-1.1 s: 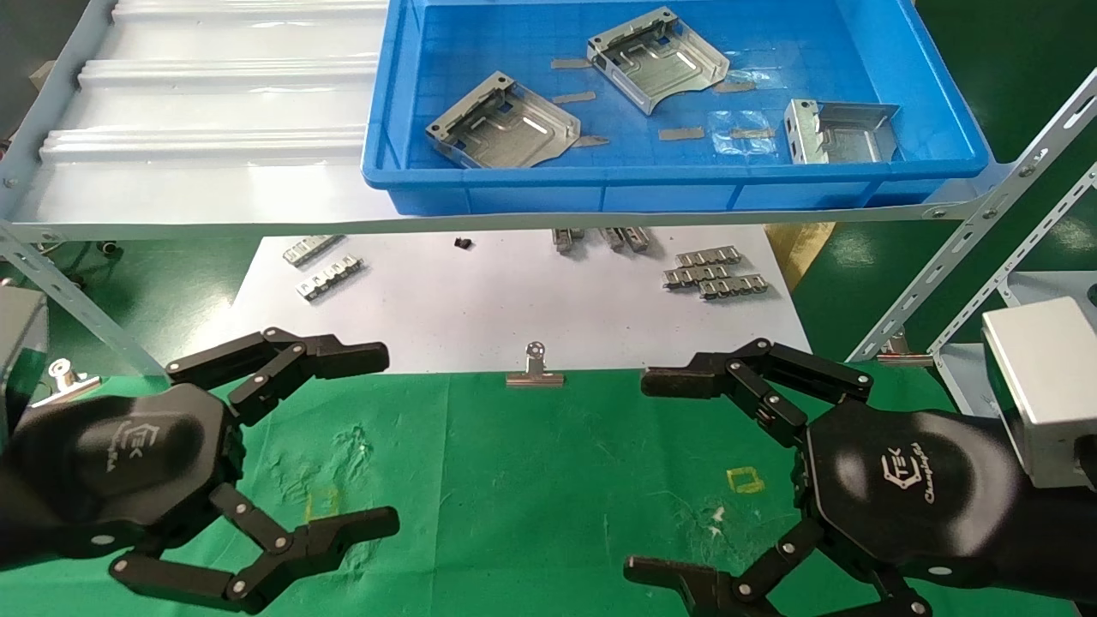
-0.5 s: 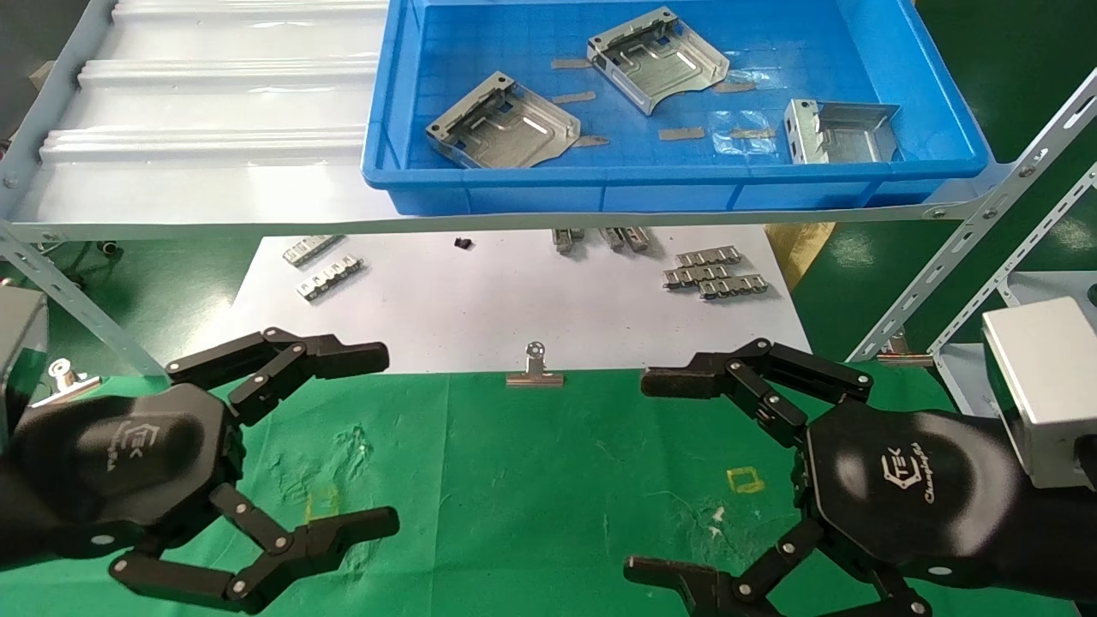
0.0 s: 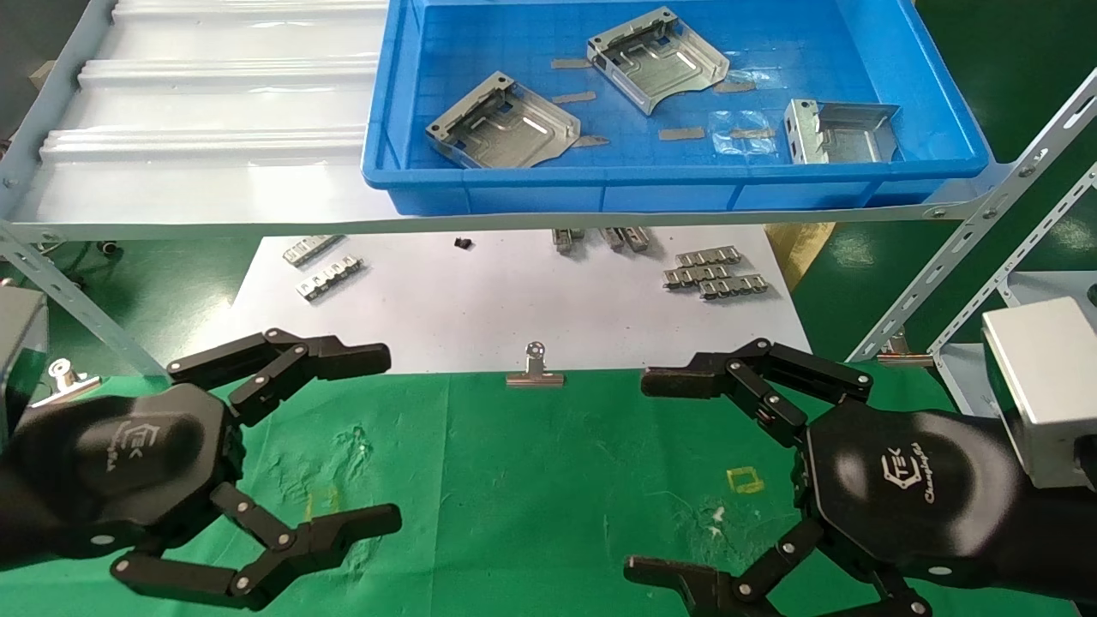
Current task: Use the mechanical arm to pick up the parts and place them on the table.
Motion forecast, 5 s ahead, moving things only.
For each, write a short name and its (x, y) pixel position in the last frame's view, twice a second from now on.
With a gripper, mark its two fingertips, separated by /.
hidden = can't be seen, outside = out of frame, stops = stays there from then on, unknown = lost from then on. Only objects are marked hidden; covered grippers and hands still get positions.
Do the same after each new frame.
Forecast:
stamped metal tray bracket: (658, 60) (658, 60) (658, 60) (658, 60) (658, 60) (658, 60) (658, 60) (658, 60) (658, 60) (650, 58) (630, 31)
left gripper: (389, 358)/(399, 516) (400, 378)/(408, 487) (411, 397)/(416, 458) (420, 414)/(423, 434) (420, 415)/(422, 432) (419, 408)/(423, 439) (418, 401)/(425, 446) (412, 383)/(421, 473) (395, 361)/(406, 508) (387, 357)/(398, 519) (387, 357)/(398, 519)
right gripper: (643, 382)/(624, 569) (643, 382)/(624, 569) (643, 382)/(624, 569) (643, 382)/(624, 569) (644, 357)/(622, 534) (651, 230)/(610, 356) (657, 102)/(599, 179) (643, 55)/(583, 94) (611, 70)/(597, 77) (603, 74)/(598, 79) (593, 55)/(588, 60)

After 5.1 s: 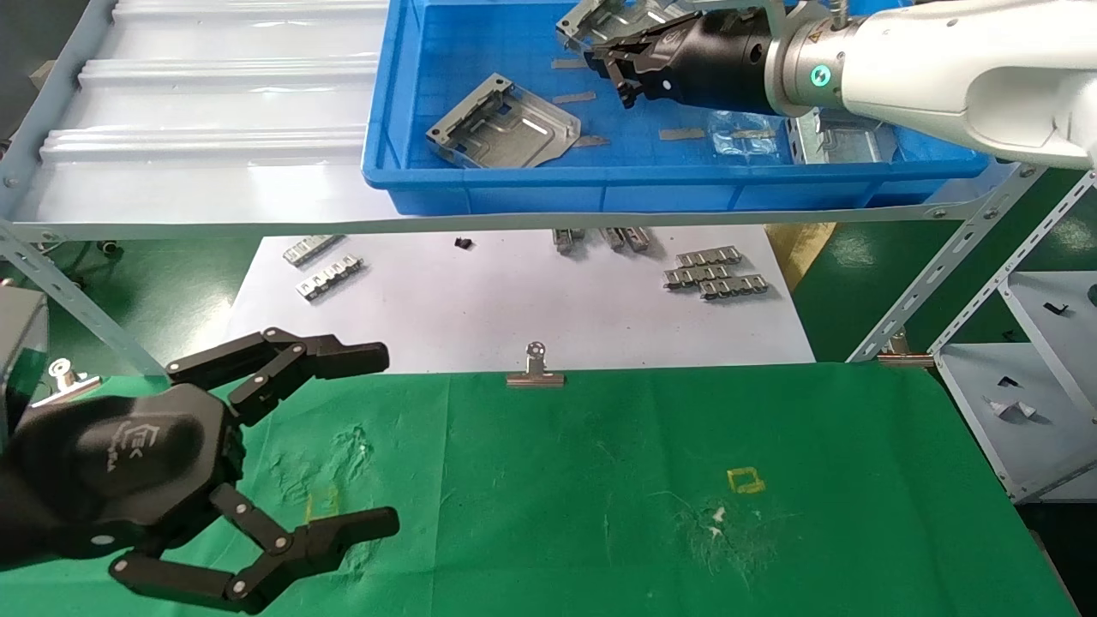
stamped metal tray bracket: (626, 26) hidden hidden (766, 439) (748, 447) (739, 451) (744, 447) stops
right gripper: (591, 51)/(586, 57) (624, 5)/(619, 10) (685, 209)/(681, 216) (745, 414)/(743, 422) (749, 497)/(747, 506) (736, 481)/(735, 497) (737, 451)/(739, 481) (726, 427)/(730, 482) (700, 411)/(702, 506) (676, 402)/(672, 514) (651, 391)/(640, 515)

